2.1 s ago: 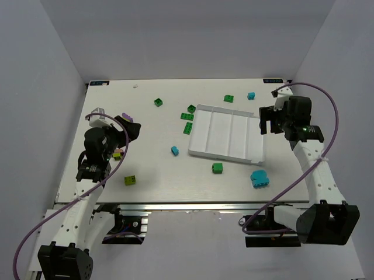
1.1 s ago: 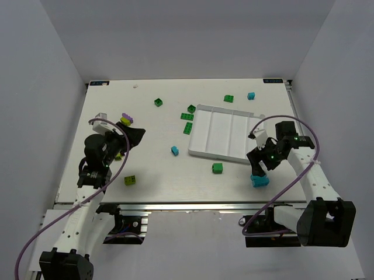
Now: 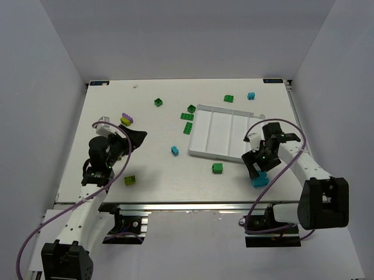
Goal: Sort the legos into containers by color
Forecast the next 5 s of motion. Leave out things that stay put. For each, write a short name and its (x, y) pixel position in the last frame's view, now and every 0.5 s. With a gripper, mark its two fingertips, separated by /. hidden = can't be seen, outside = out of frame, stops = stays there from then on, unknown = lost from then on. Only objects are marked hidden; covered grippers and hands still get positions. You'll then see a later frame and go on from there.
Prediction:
rounded teal brick: (259, 176) (259, 176) (259, 176) (259, 176) (255, 172) (243, 156) (232, 133) (226, 127) (221, 120) (224, 116) (225, 119)
long teal brick: (261, 183) (261, 183) (261, 183) (260, 183) (256, 178) (245, 163) (233, 140) (227, 134) (221, 127) (209, 134) (192, 136)
robot's left gripper: (136, 138)/(146, 132) (136, 138)/(146, 132) (136, 138)/(146, 132) (136, 138)/(145, 132) (136, 138)/(145, 133) (140, 135)/(148, 130) (177, 135)/(185, 133) (200, 126)/(211, 125) (208, 123)/(219, 123) (214, 124)/(219, 125) (203, 138)/(209, 138)
robot's right gripper: (252, 178)/(266, 170) (252, 180)/(267, 173) (251, 182)/(267, 175) (250, 179)/(265, 173) (251, 179)/(263, 174) (242, 170)/(253, 165) (223, 123)/(234, 119) (213, 115)/(225, 116) (212, 116)/(223, 117) (213, 116)/(225, 118) (221, 110)/(233, 109)

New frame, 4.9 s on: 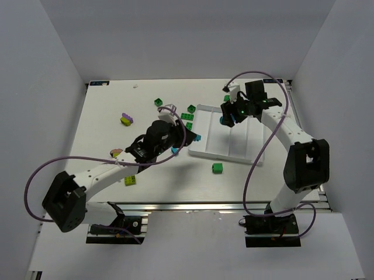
long teal brick: (193, 136) (187, 134) (203, 133) (218, 126) (222, 133) (220, 138) (219, 141) stops
small teal brick: hidden hidden hidden (251, 96) (251, 96) (251, 96) (251, 96) (251, 97) hidden (227, 124) (223, 129)
robot's left gripper: (190, 135)/(195, 134) (183, 133)/(188, 132) (201, 131)/(206, 130) (215, 125)/(221, 125) (212, 123)/(227, 123) (182, 128)/(198, 127) (167, 141)/(182, 137) (165, 142)/(181, 137) (162, 142)/(178, 136) (156, 142)/(165, 137) (156, 145)/(168, 138)
robot's right gripper: (223, 123)/(232, 115) (218, 118)/(225, 109) (227, 110)/(237, 100) (240, 118)/(244, 113) (246, 114)/(258, 110) (250, 97)/(264, 94) (249, 92)/(261, 88) (249, 95)/(257, 93) (246, 97)/(251, 96) (228, 115)/(231, 110) (220, 131)/(223, 128)

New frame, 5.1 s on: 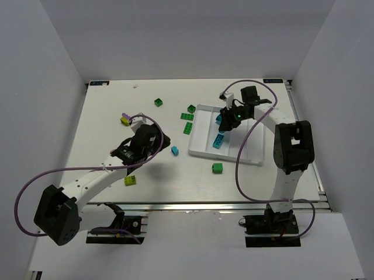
small square teal brick: (175, 150) (175, 150) (175, 150) hidden hidden hidden hidden (215, 125) stops
robot's left gripper: (157, 145)/(169, 139) (163, 149)/(174, 143) (170, 152)/(180, 147) (173, 152)/(177, 150) (192, 140)/(196, 139) (215, 126)/(219, 126) (214, 126)/(224, 125) (201, 128)/(214, 128) (175, 137)/(189, 134) (169, 141)/(184, 137) (169, 141)/(183, 137)
robot's right gripper: (220, 129)/(223, 126) (221, 126)/(231, 117) (233, 117)/(235, 115) (232, 121)/(235, 118) (245, 111)/(245, 111) (246, 111)/(249, 109) (242, 114)/(250, 110) (239, 101)/(247, 92) (231, 106)/(238, 95) (224, 103)/(231, 93) (225, 103)/(231, 94)

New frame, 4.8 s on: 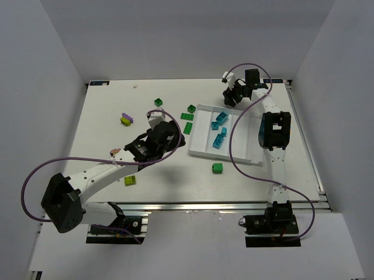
green six-stud brick: (230, 100) (227, 100) (224, 97) (208, 103) (204, 112) (205, 116) stops
robot's left gripper: (169, 141)/(183, 137) (166, 139)/(180, 134) (164, 140)/(178, 135) (163, 141)/(177, 136) (159, 142)/(173, 136) (159, 143)/(172, 137) (159, 143)/(172, 137) (162, 140)/(175, 134) (173, 113)/(186, 108) (183, 111)/(195, 107) (185, 109)/(195, 104)
robot's right gripper: (225, 103)/(231, 95) (227, 103)/(230, 99) (226, 93)/(229, 89) (208, 103)/(211, 98) (204, 115)/(206, 111) (205, 117)/(207, 113) (205, 117)/(207, 112) (206, 117)/(210, 108) (217, 106)/(224, 94) (229, 124)/(230, 120) (230, 128)/(231, 125)

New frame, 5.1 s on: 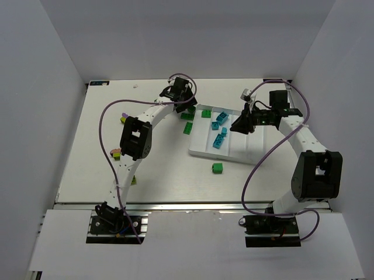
small square green brick: (192, 110) (191, 110) (189, 111) (179, 119) (178, 120) (177, 123) hidden (206, 126) (204, 127) stops
flat green plate: (187, 117) (187, 117) (186, 117) (183, 124) (182, 125) stops
robot's left gripper: (185, 109)/(195, 104) (187, 108)/(195, 104) (182, 110)/(190, 108) (174, 117)/(184, 114) (174, 118)/(185, 116) (174, 122)/(179, 121) (199, 113)/(203, 113) (199, 118)/(209, 117) (196, 114)/(198, 113) (163, 138)/(174, 134) (155, 142)/(166, 136)
robot's right gripper: (230, 129)/(231, 125) (232, 129)/(233, 126) (232, 129)/(234, 126) (232, 129)/(234, 125) (232, 129)/(234, 126) (232, 129)/(234, 126) (233, 132)/(234, 130) (234, 135)/(235, 132) (228, 161)/(227, 148) (224, 176)/(221, 160) (221, 174)/(218, 159)

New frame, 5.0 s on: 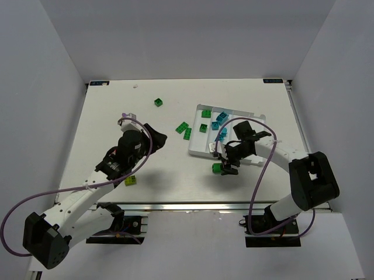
chunky green brick: (219, 168) (219, 168) (215, 164) (208, 152) (207, 148) (209, 147) (210, 148) (206, 133) (204, 124) hidden hidden
thin green brick: (214, 168) (214, 168) (211, 164) (203, 152) (203, 147) (204, 145) (189, 139) (182, 138) (183, 139) (191, 141) (200, 142)
robot's left gripper: (155, 141)/(166, 136) (156, 143)/(167, 137) (175, 147)/(183, 142) (197, 145)/(204, 141) (201, 148)/(207, 144) (203, 147)/(206, 145) (187, 137)/(189, 134) (181, 144)/(185, 141) (183, 140)/(187, 138) (194, 134)/(199, 133) (198, 140)/(207, 140)
robot's right gripper: (221, 174)/(218, 159) (220, 175)/(218, 163) (218, 171)/(217, 165) (206, 154)/(206, 147) (204, 152)/(205, 145) (204, 149)/(205, 142) (211, 158)/(212, 151) (201, 126)/(205, 122) (201, 120)/(208, 114) (218, 106)/(224, 99) (226, 125)/(229, 119)

